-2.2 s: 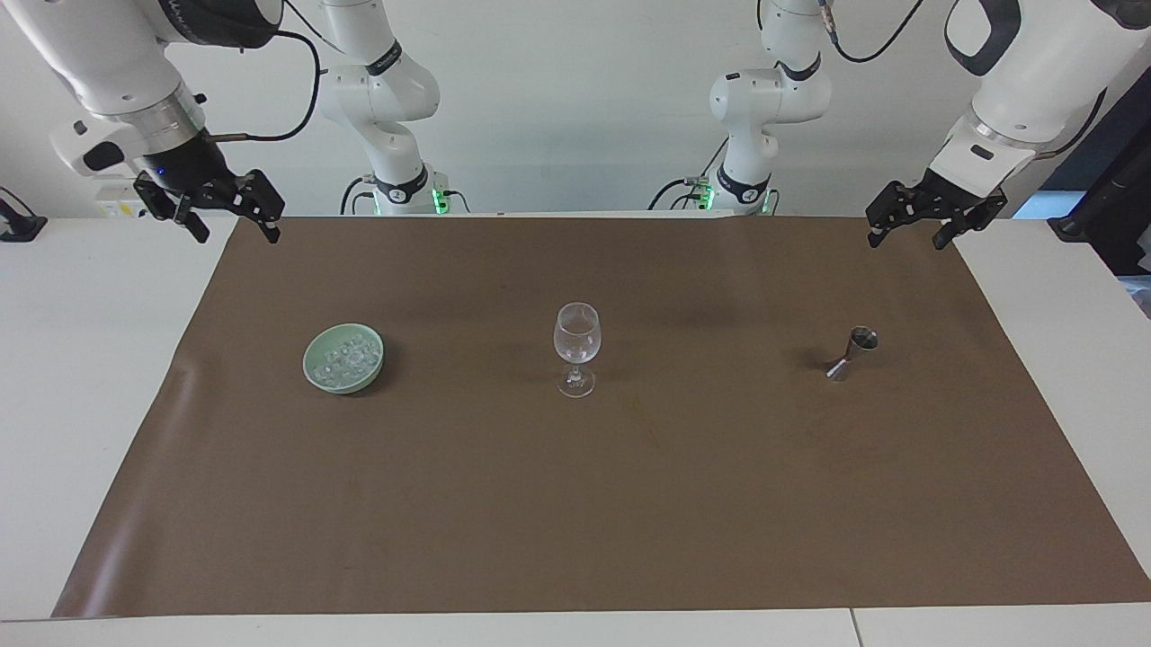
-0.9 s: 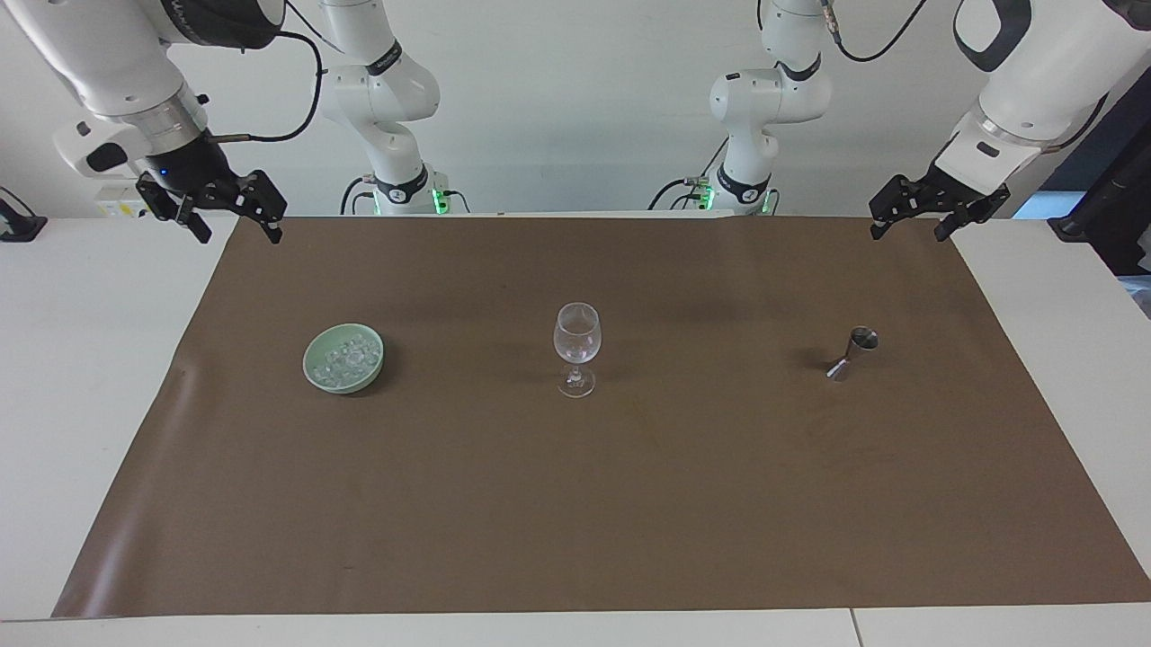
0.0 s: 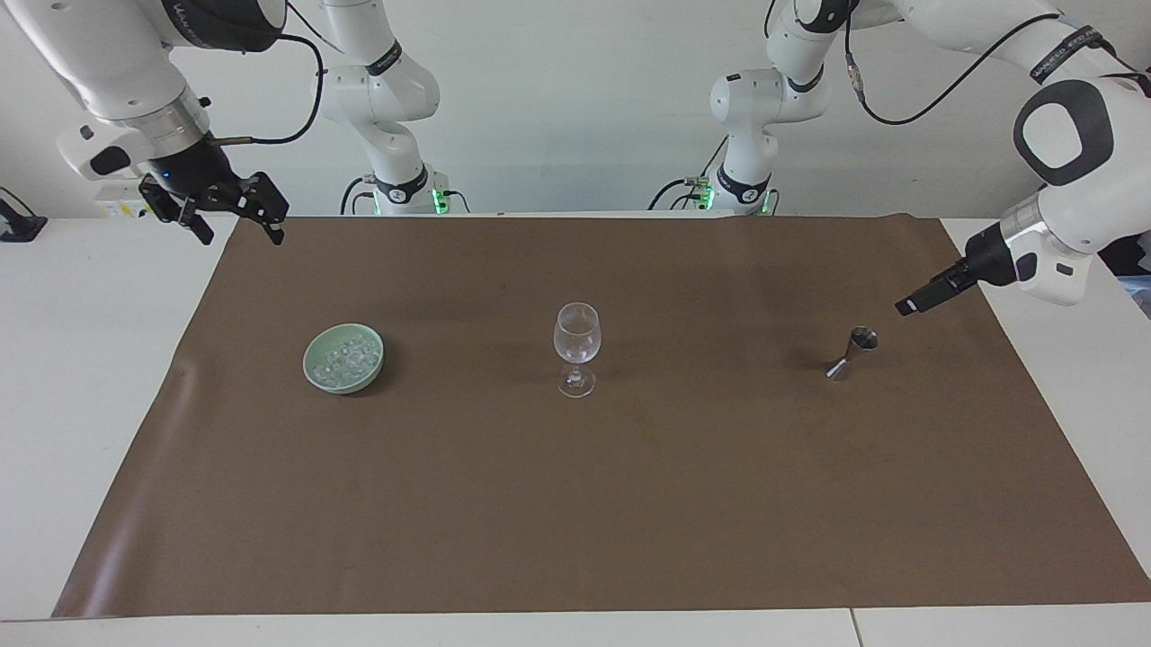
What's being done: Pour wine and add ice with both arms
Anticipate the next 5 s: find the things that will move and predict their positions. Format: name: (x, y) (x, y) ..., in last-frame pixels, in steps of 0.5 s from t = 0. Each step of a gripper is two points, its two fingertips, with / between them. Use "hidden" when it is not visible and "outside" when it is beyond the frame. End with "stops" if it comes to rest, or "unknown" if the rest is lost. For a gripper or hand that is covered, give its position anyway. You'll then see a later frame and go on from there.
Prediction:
robot's left gripper: (904, 309)/(936, 286) (920, 346)/(927, 308) (944, 387)/(926, 340) (914, 376)/(891, 332) (892, 360)/(861, 321) (875, 357)/(837, 325) (869, 368)/(828, 338) (865, 372)/(826, 343) (863, 372)/(828, 347) (861, 372)/(832, 352) (851, 368)/(841, 361)

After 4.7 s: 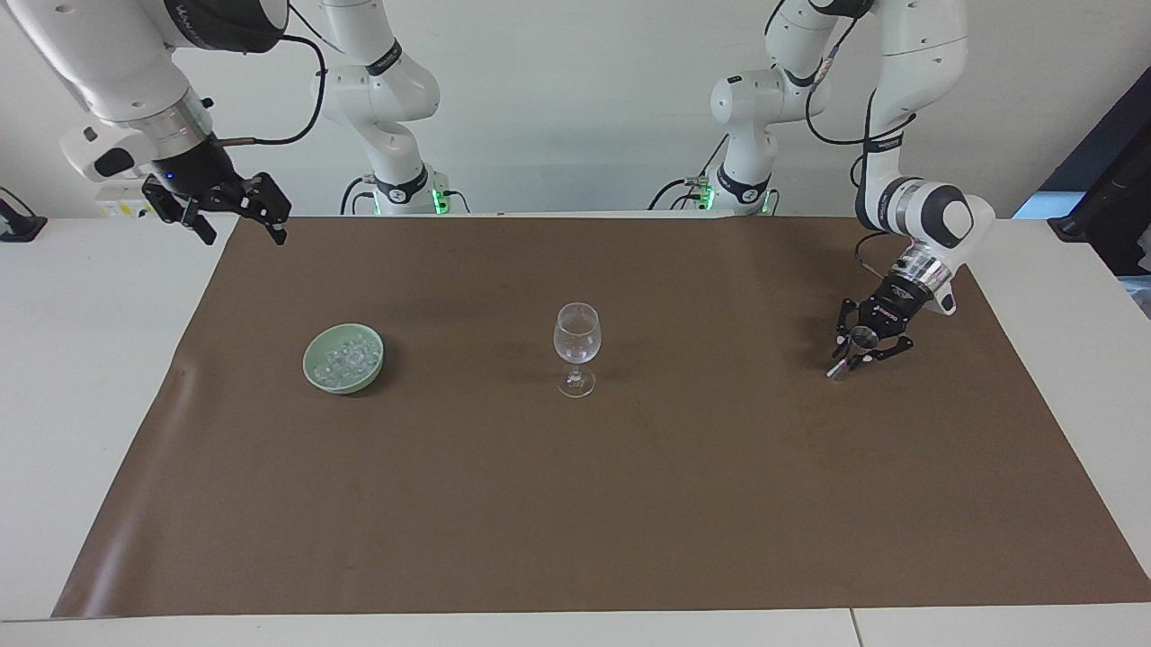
steel jigger: (851, 352) (855, 348) (829, 330) (757, 310) (685, 310) (635, 300) (633, 310) stops
robot's left gripper: (855, 370)/(836, 357) (856, 368)/(846, 361) (847, 342)/(836, 335) (757, 329)/(747, 321) (684, 328)/(676, 318) (635, 317)/(631, 308) (636, 325)/(632, 316) (619, 335)/(618, 326) (629, 333)/(629, 324) stops

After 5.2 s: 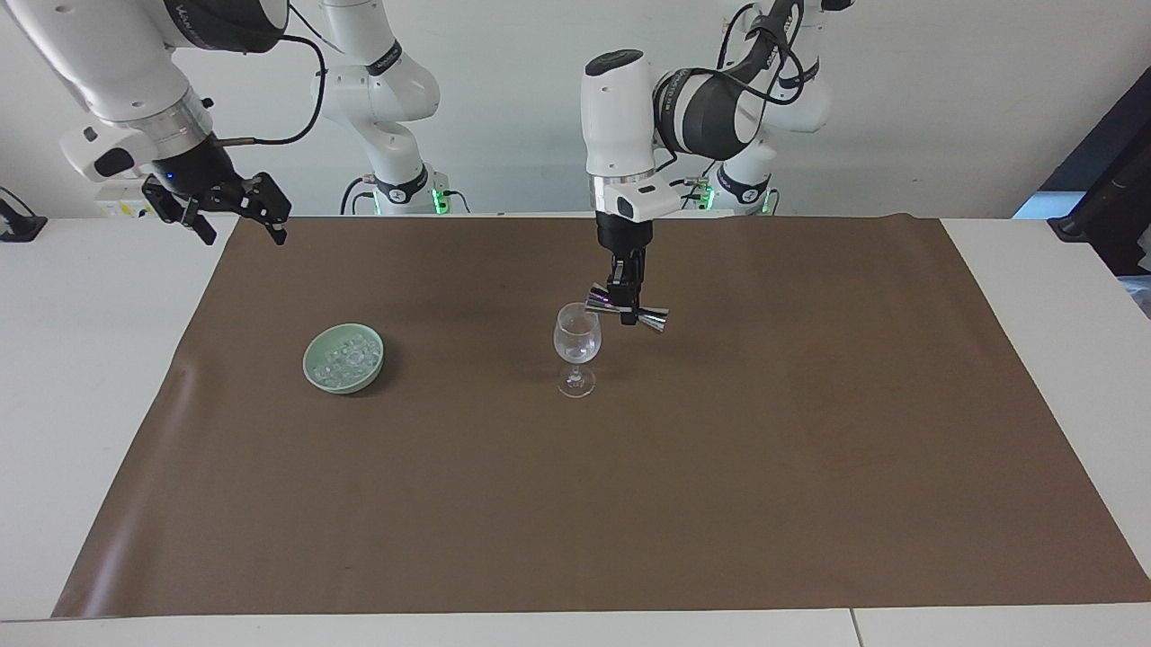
steel jigger: (626, 311) (618, 313) (615, 313) (620, 314) (657, 335) (722, 354) (824, 367) (858, 379) (868, 389) (854, 379) (856, 377)
robot's left gripper: (630, 324)/(633, 317) (622, 324)/(626, 318) (620, 325)/(625, 319) (620, 322)/(621, 314) (650, 350)/(648, 340) (726, 372)/(722, 362) (825, 385)/(817, 375) (861, 398)/(850, 390) (869, 405)/(858, 398) (855, 396)/(844, 389) (884, 396)/(837, 370)

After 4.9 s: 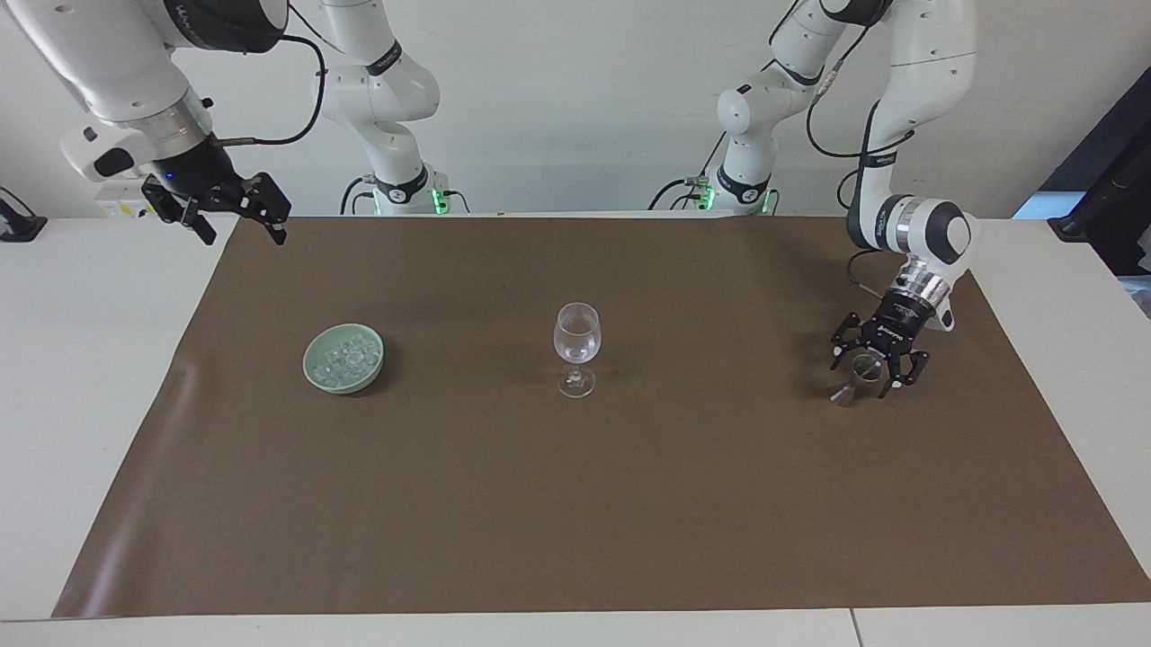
robot's left gripper: (881, 397)/(838, 372) (875, 385)/(831, 356) (885, 370)/(852, 339) (928, 351)/(911, 319) (957, 339)/(956, 307) (900, 335)/(928, 310) (871, 298)/(921, 287) (876, 251)/(933, 248) (871, 237)/(929, 236) stops
robot's right gripper: (213, 239)/(279, 240) (212, 233)/(277, 234) (221, 260)/(285, 257) (267, 310)/(325, 306) (320, 340)/(372, 337) (325, 345)/(366, 344) (327, 357)/(366, 357) stops

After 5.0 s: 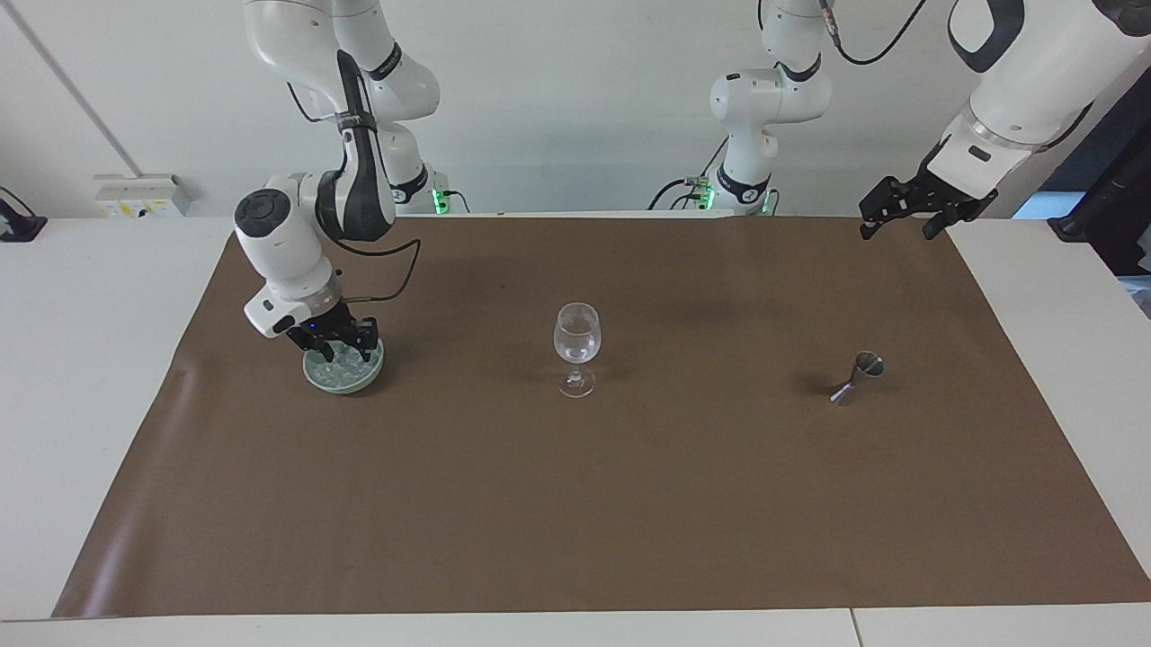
clear ice cube: (351, 358) (351, 358) (351, 358) (351, 358) (348, 357) (341, 356) (376, 338) (494, 292) (573, 290) (582, 302) (580, 312)
robot's right gripper: (332, 359)/(366, 359) (332, 359)/(365, 359) (335, 359)/(364, 358) (340, 359)/(361, 359) (344, 359)/(357, 359) (336, 359)/(349, 359) (364, 337)/(379, 338) (488, 287)/(504, 286) (568, 290)/(583, 289) (577, 301)/(592, 300) (572, 315)/(587, 314)

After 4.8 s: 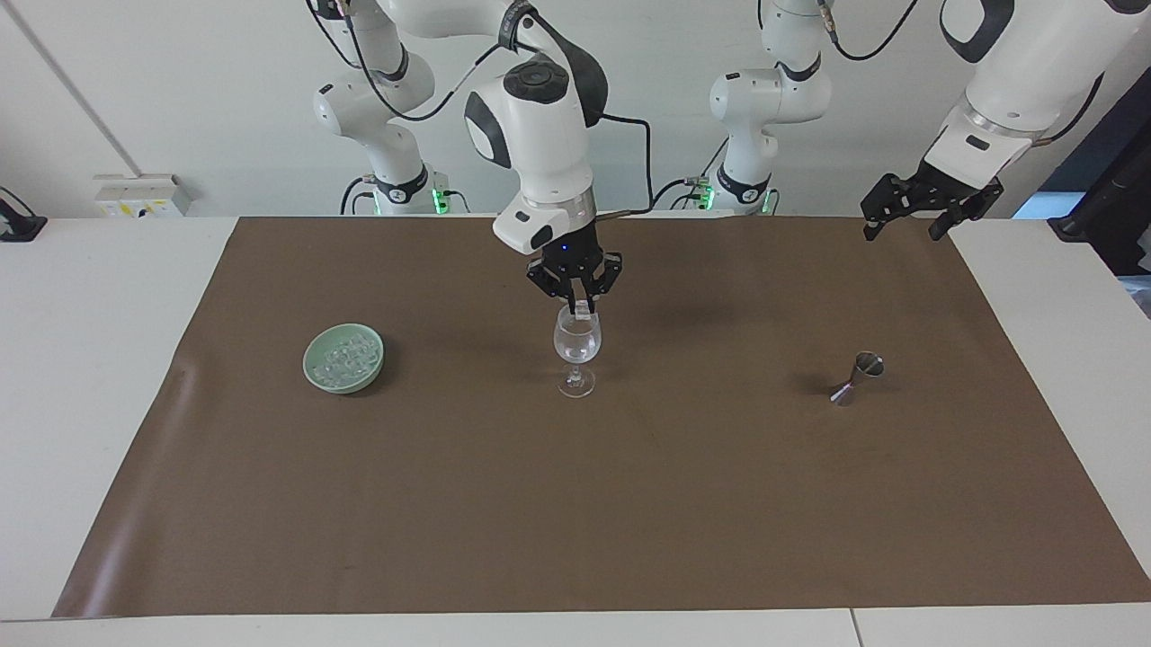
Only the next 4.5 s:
clear ice cube: (583, 309) (577, 317) (577, 335) (577, 347) stops
robot's right gripper: (575, 312)/(590, 311) (570, 318)/(585, 317) (566, 314)/(589, 313) (530, 301)/(559, 301) (351, 264)/(410, 269) (232, 229)/(294, 234) (231, 224)/(294, 227) (235, 231)/(298, 231) (238, 239)/(301, 239) (235, 241)/(300, 241)

